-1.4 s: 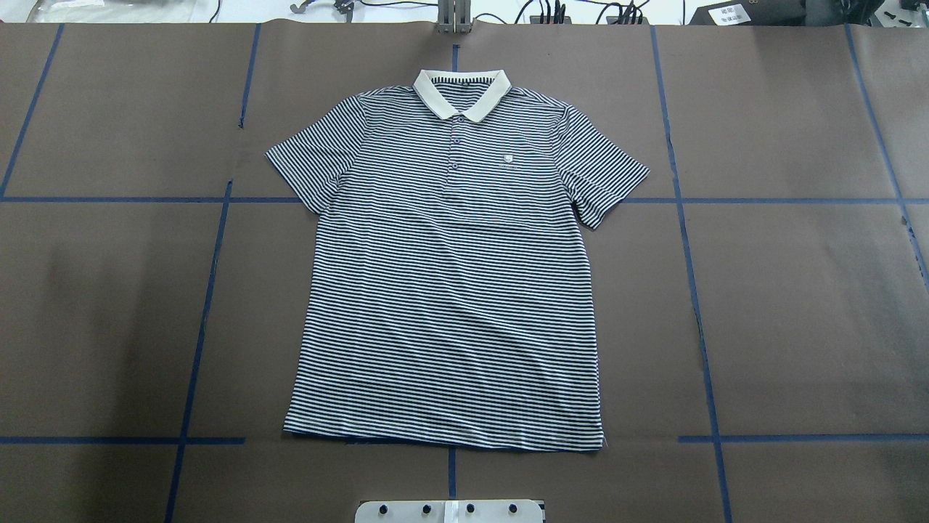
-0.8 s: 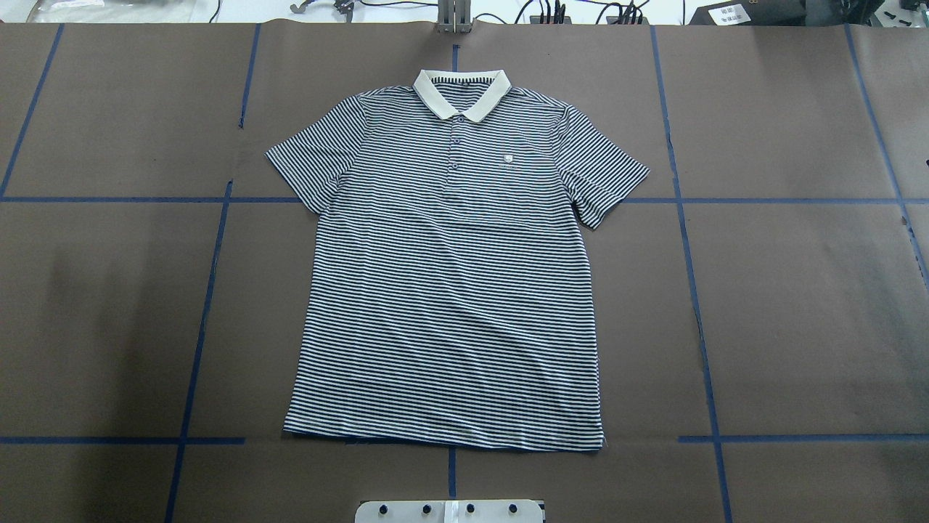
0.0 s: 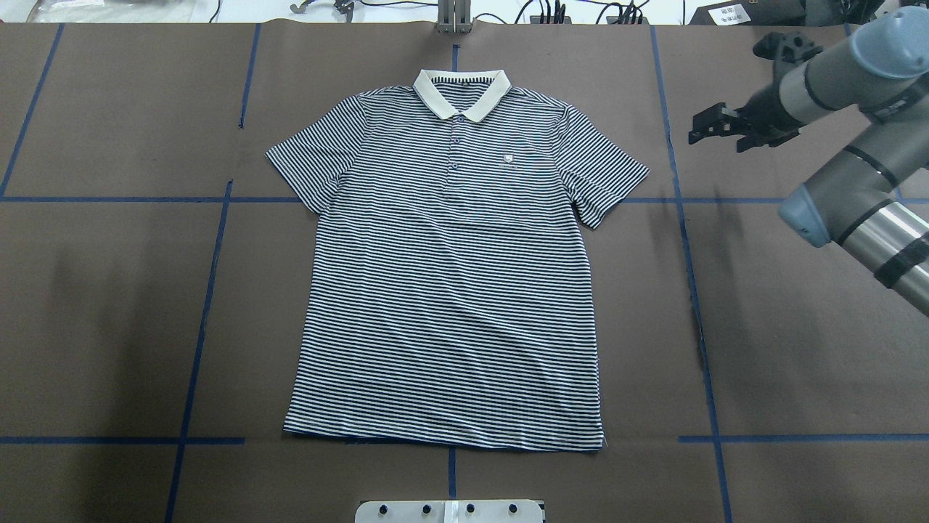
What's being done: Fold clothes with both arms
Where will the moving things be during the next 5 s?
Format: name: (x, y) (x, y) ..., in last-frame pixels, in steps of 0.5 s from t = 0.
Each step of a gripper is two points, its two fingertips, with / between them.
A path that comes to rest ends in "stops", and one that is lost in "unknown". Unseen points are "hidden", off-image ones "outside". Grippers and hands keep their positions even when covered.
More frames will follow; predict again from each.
robot's left gripper: outside outside outside outside outside outside outside outside (40, 117)/(85, 122) (170, 120)/(214, 119) (222, 121)/(268, 115)
robot's right gripper: (694, 142)/(739, 149) (635, 147)/(678, 159) (624, 161)/(661, 171) (633, 168)/(648, 172) (629, 167)/(629, 167) (538, 137)/(538, 137) (501, 128)/(501, 128) (501, 111)/(529, 126) (588, 95)/(630, 121) (634, 105)/(677, 127) (679, 106)/(722, 124)

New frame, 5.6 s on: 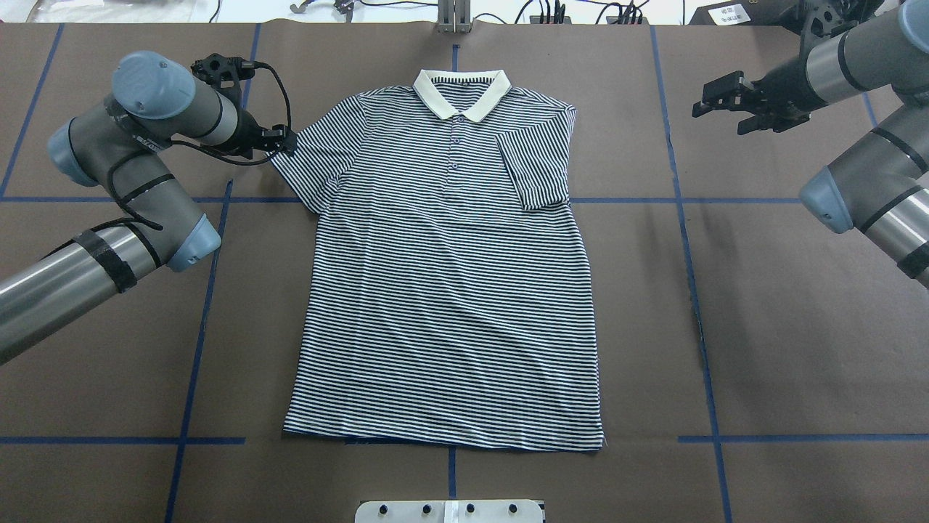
robot's left gripper: (254, 154)/(293, 152) (267, 157)/(290, 156) (295, 145)/(296, 145) (363, 137)/(364, 137) (396, 141)/(397, 141) (385, 135)/(404, 132) (346, 155)/(385, 148) (306, 179)/(346, 172) (300, 185)/(340, 178) stops
robot's right gripper: (693, 113)/(735, 129) (695, 114)/(736, 130) (698, 117)/(739, 133) (696, 118)/(738, 134) (694, 119)/(736, 135) (684, 115)/(726, 131) (607, 118)/(646, 149) (526, 242)/(573, 278) (552, 382)/(599, 414) (564, 419)/(606, 446) (579, 426)/(605, 442)

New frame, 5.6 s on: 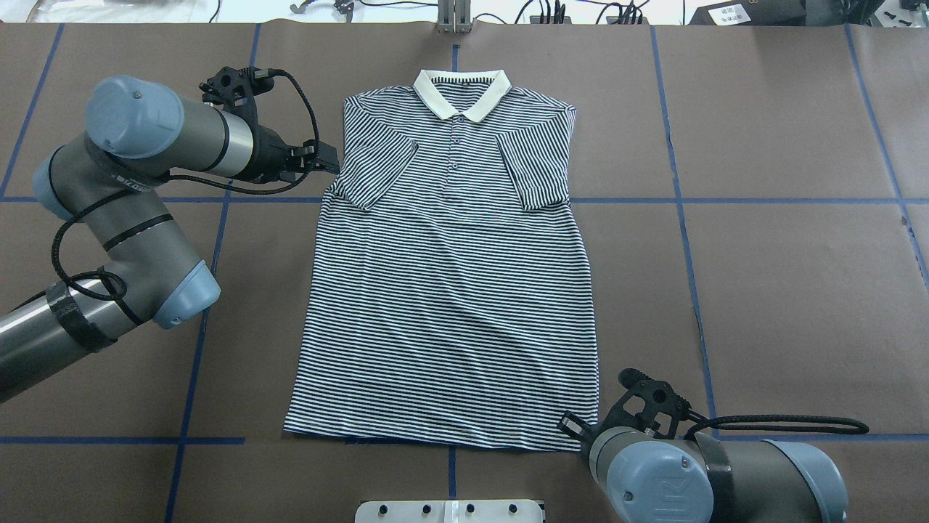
robot's left gripper: (297, 176)/(337, 168) (273, 263)/(318, 247) (281, 403)/(330, 386) (277, 436)/(322, 421) (288, 434)/(312, 426) (280, 435)/(306, 427) (282, 435)/(304, 428) (287, 436)/(304, 430) (301, 428)/(301, 428) (311, 490)/(312, 490) (312, 483)/(313, 483)
robot's right gripper: (590, 436)/(591, 436) (582, 433)/(583, 433) (582, 432)/(583, 432) (582, 433)/(583, 433) (581, 432)/(582, 432) (581, 432)/(582, 433) (581, 433)/(581, 433) (581, 433)/(582, 434) (582, 432)/(583, 433) (600, 444)/(601, 444) (616, 402)/(617, 402)

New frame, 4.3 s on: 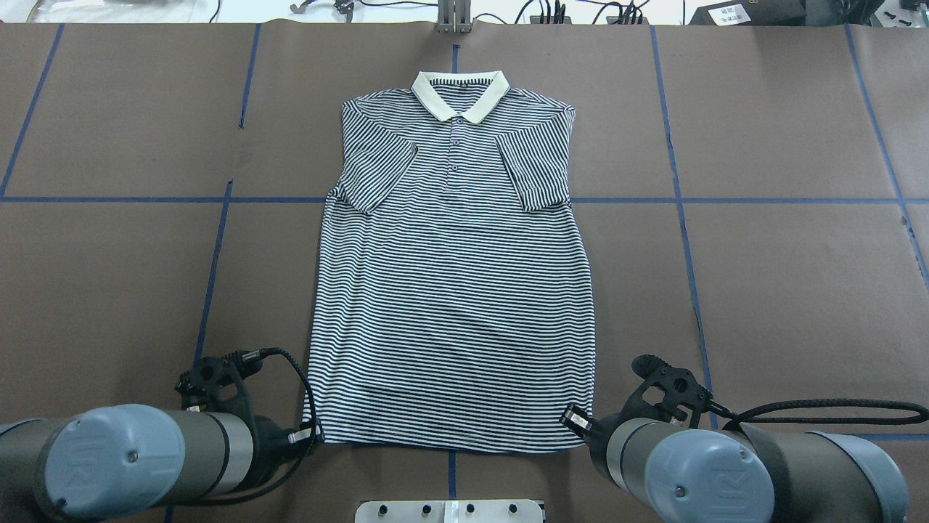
striped polo shirt: (453, 272) (450, 282) (449, 276) (451, 235) (450, 218) stops
robot's left gripper: (309, 449)/(310, 449) (311, 522)/(312, 522) (316, 367)/(317, 367) (319, 227)/(320, 227) (309, 155)/(309, 155) (315, 143)/(317, 143) (302, 146)/(318, 142) (301, 154)/(318, 149) (301, 162)/(318, 157) stops
robot's right gripper: (588, 434)/(589, 435) (618, 441)/(619, 441) (596, 292)/(597, 292) (585, 176)/(585, 176) (566, 120)/(567, 120) (551, 116)/(559, 122) (550, 103)/(572, 118) (556, 168)/(587, 193) (564, 234)/(594, 260) (569, 248)/(599, 272) (567, 256)/(595, 278)

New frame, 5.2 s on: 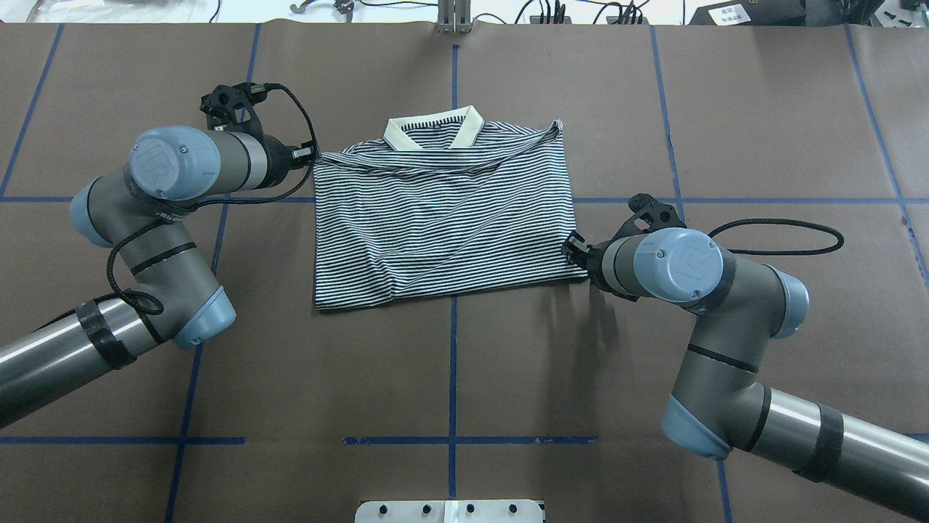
striped polo shirt: (449, 214) (452, 217) (475, 239) (521, 314) (527, 333) (527, 333) (527, 333) (527, 333) (527, 333) (526, 332) (505, 319)
robot's left gripper: (300, 162)/(317, 158) (298, 163)/(315, 158) (301, 161)/(319, 156) (335, 178)/(360, 169) (359, 266)/(404, 240) (349, 326)/(389, 302) (338, 338)/(371, 319) (343, 338)/(372, 322) (355, 338)/(381, 324) (366, 329)/(369, 328) (341, 268)/(342, 267)
robot's right gripper: (570, 258)/(595, 277) (577, 265)/(578, 266) (619, 302)/(620, 303) (639, 438)/(642, 440) (627, 447)/(672, 473) (601, 297)/(653, 336) (577, 233)/(626, 270) (571, 230)/(618, 266) (571, 231)/(619, 267) (572, 232)/(619, 267) (560, 228)/(607, 263)

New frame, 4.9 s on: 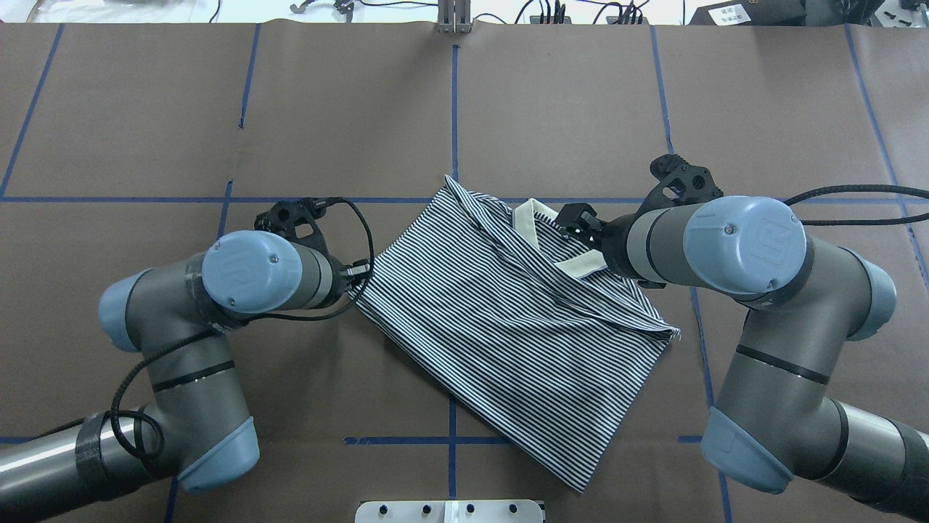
striped polo shirt: (518, 328) (461, 288) (443, 270) (429, 256) (416, 241) stops
robot's left gripper: (350, 286)/(351, 286) (325, 186)/(326, 186) (335, 107)/(336, 107) (310, 106)/(324, 101) (274, 94)/(306, 83) (282, 100)/(316, 86) (287, 99)/(320, 83) (286, 97)/(319, 81) (283, 103)/(315, 85) (314, 244)/(343, 220) (317, 348)/(349, 324)
robot's right gripper: (565, 230)/(612, 265) (548, 226)/(594, 261) (532, 217)/(578, 253) (501, 217)/(548, 252) (472, 266)/(513, 296) (468, 312)/(501, 342) (474, 327)/(503, 356) (484, 339)/(490, 345) stops

